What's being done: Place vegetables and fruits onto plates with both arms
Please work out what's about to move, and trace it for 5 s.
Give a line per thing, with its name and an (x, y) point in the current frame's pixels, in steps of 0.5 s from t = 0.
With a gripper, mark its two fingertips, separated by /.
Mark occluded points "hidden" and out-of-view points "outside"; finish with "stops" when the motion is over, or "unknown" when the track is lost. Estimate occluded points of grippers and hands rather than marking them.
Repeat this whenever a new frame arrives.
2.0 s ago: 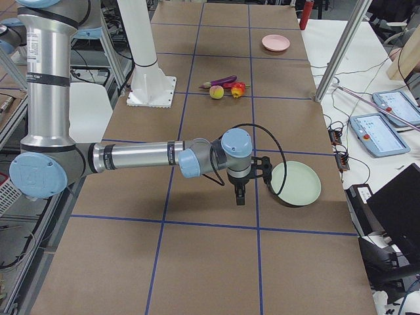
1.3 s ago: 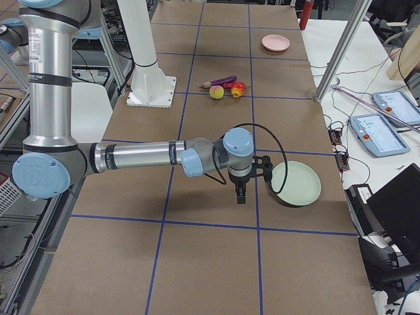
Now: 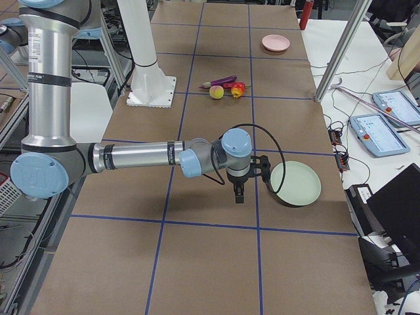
purple eggplant: (220, 81) (220, 81) (220, 81) (220, 81) (220, 81) (220, 81) (220, 81) (220, 81) (227, 70) (242, 53) (264, 39)
robot's left gripper: outside/(226, 3) outside/(227, 3) (232, 3)/(230, 8) (228, 27)/(229, 32) (222, 58)/(224, 66) (223, 70)/(225, 79) (223, 77)/(225, 87) (220, 81)/(221, 88) (223, 75)/(224, 79) (243, 50)/(244, 54) (268, 37)/(269, 40)
robot's right gripper: (238, 178)/(240, 199) (239, 176)/(242, 197) (237, 170)/(240, 191) (237, 167)/(239, 188) (238, 166)/(240, 187) (238, 165)/(241, 186) (238, 165)/(241, 186) (238, 165)/(241, 185) (239, 165)/(242, 185) (241, 163)/(244, 183) (250, 142)/(252, 160)

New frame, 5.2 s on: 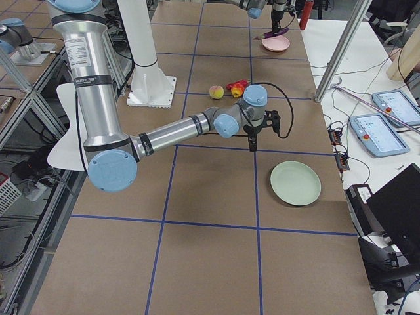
purple eggplant: (273, 34) (275, 37) (277, 40) stops
red-yellow pomegranate: (238, 91) (238, 91) (238, 91) (238, 91) (238, 91) (238, 91) (239, 91) (240, 91) (254, 101) (269, 112) (282, 128)
robot's left gripper: (272, 35)/(273, 38) (274, 34)/(275, 37) (276, 36)/(277, 40) (279, 31)/(282, 38) (275, 32)/(279, 38) (271, 33)/(276, 39) (268, 32)/(273, 38) (267, 32)/(271, 38) (262, 36)/(267, 42) (245, 63)/(252, 70) (228, 81)/(234, 88)
robot's right gripper: (250, 133)/(252, 149) (247, 111)/(247, 125) (241, 92)/(240, 106) (238, 81)/(235, 94) (237, 83)/(233, 95) (238, 83)/(233, 94) (238, 84)/(232, 95) (240, 85)/(234, 94) (244, 83)/(238, 91) (262, 91)/(256, 101) (284, 121)/(280, 132)

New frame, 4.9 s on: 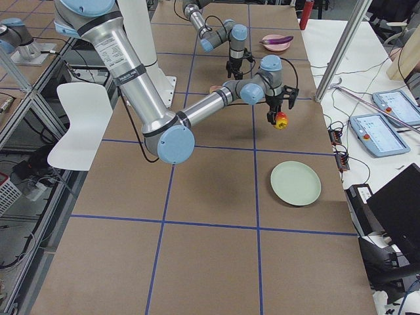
red chili pepper: hidden hidden (238, 83) (248, 69) (264, 48) (273, 46) (277, 46) stops
red-yellow pomegranate: (280, 120) (287, 148) (295, 176) (296, 185) stops
robot's left gripper: (230, 79)/(236, 86) (230, 81)/(236, 89) (237, 83)/(239, 86) (249, 73)/(251, 76) (264, 50)/(266, 53) (272, 39)/(272, 42) (275, 40)/(276, 43) (280, 38)/(281, 46) (282, 37)/(284, 46) (283, 35)/(286, 43) (266, 24)/(269, 31)
robot's right gripper: (278, 112)/(273, 123) (296, 148)/(293, 159) (297, 172)/(295, 184) (291, 177)/(289, 189) (291, 152)/(289, 167) (271, 106)/(267, 120) (241, 81)/(235, 93) (230, 78)/(223, 88) (226, 79)/(220, 88) (221, 85)/(215, 93) (218, 88)/(212, 96)

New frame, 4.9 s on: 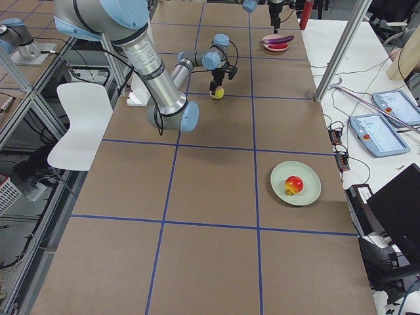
yellow-pink peach: (217, 92) (240, 106) (263, 120) (286, 134) (286, 155) (285, 169) stops
robot's left gripper: (271, 28)/(274, 35) (254, 16)/(256, 23) (245, 12)/(247, 19) (242, 11)/(244, 18) (242, 12)/(244, 18) (242, 12)/(245, 19) (242, 10)/(243, 17) (235, 1)/(233, 8) outside/(231, 1) stops
robot's right gripper: (219, 87)/(213, 95) (220, 90)/(215, 98) (248, 94)/(244, 103) (284, 129)/(281, 140) (290, 156)/(287, 167) (285, 165)/(283, 179) (300, 152)/(297, 170) (280, 150)/(276, 171) (249, 167)/(248, 189) (239, 178)/(240, 200) (239, 180)/(240, 202)

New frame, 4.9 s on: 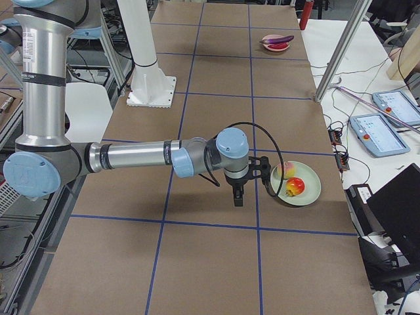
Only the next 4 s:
robot's right gripper: (239, 179)/(240, 202) (238, 179)/(239, 201) (233, 188)/(234, 211) (233, 189)/(235, 211) (232, 187)/(233, 210) (233, 186)/(234, 208) (232, 189)/(233, 211) (229, 195)/(230, 218) (226, 192)/(227, 215)

